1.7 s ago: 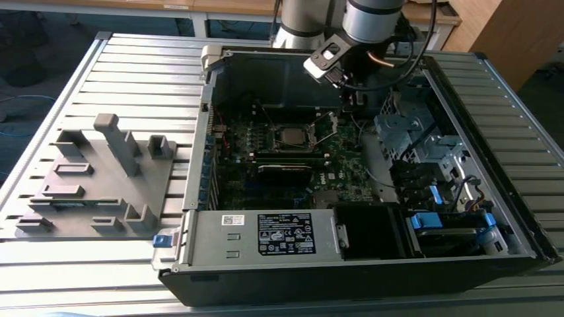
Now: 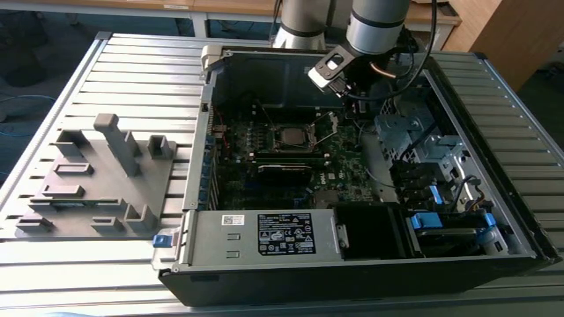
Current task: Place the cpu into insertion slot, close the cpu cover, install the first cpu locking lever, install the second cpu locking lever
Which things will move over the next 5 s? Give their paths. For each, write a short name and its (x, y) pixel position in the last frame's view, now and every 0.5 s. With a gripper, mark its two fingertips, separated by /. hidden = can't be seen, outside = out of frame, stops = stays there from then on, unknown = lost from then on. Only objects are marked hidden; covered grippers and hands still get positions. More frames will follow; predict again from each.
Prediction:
metal cpu cover: (324, 129) (324, 129) (324, 128) (322, 128) (321, 127) (310, 129) (299, 131) (293, 137) stops
gripper: (347, 122)/(347, 122) (346, 123)/(346, 122) (344, 123)/(343, 123) (343, 123)/(343, 123) (336, 123)/(336, 123) (327, 123)/(327, 123) (318, 123)/(318, 123) (315, 123)/(315, 123) stops

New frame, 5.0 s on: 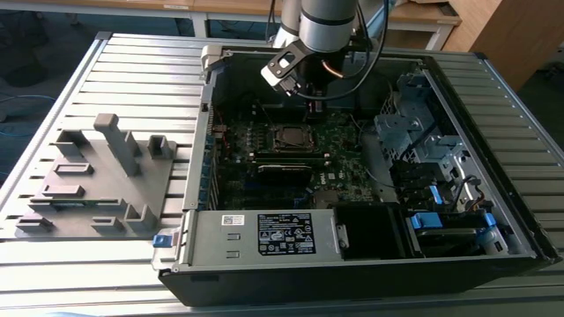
gripper: (311, 124)/(311, 123) (305, 124)/(305, 124) (302, 125)/(302, 124) (301, 125)/(301, 125) (300, 125)/(300, 125) (297, 126)/(297, 126) (296, 129)/(296, 129) stops

